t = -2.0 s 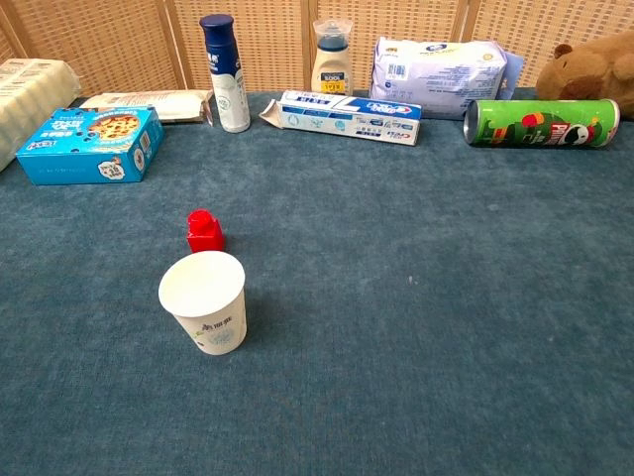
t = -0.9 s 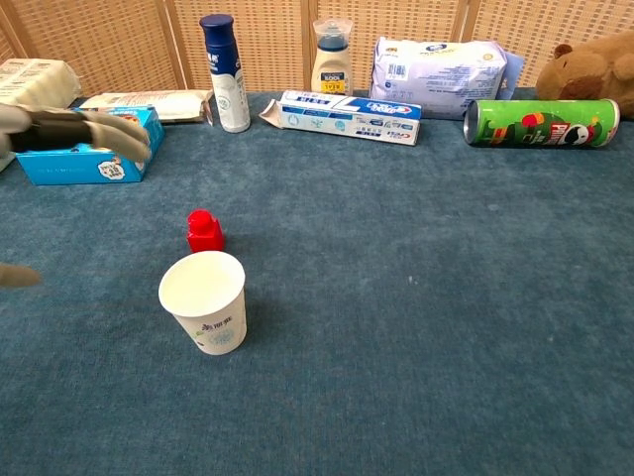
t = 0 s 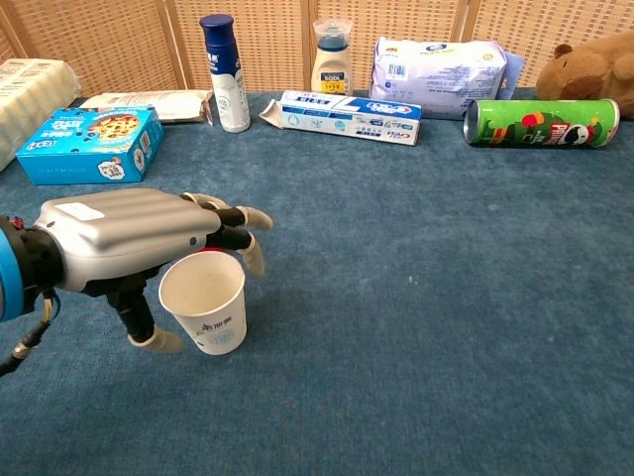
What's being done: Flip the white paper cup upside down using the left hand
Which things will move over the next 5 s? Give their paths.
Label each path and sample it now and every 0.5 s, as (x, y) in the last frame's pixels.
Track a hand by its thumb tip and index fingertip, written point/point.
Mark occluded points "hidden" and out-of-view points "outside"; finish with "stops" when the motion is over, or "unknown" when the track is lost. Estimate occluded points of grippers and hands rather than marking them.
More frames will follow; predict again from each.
white paper cup: (207, 300) (205, 302) (212, 285) (181, 224) (99, 200) (56, 225) (52, 265) (53, 276) (56, 272) stops
left robot hand: (181, 346)/(261, 275) (189, 332)/(245, 287) (203, 307)/(243, 263) (167, 241)/(195, 189) (85, 218)/(128, 166) (34, 239)/(81, 179) (10, 254)/(57, 166) (0, 252)/(40, 172) (7, 273)/(65, 211) (45, 297)/(105, 241) (58, 308)/(109, 254)

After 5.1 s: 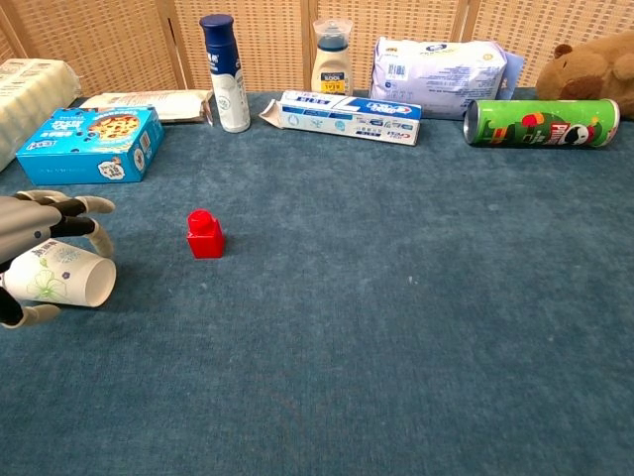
white paper cup: (56, 271) (51, 281) (54, 253) (83, 212) (125, 169) (174, 169) (180, 190) (202, 231) stops
left robot hand: (58, 310)/(108, 257) (54, 314)/(96, 273) (52, 280)/(100, 231) (84, 217)/(113, 172) (114, 153)/(134, 115) (161, 148)/(172, 117) (172, 173)/(182, 140) (167, 188)/(186, 143) (134, 195)/(157, 113) outside outside

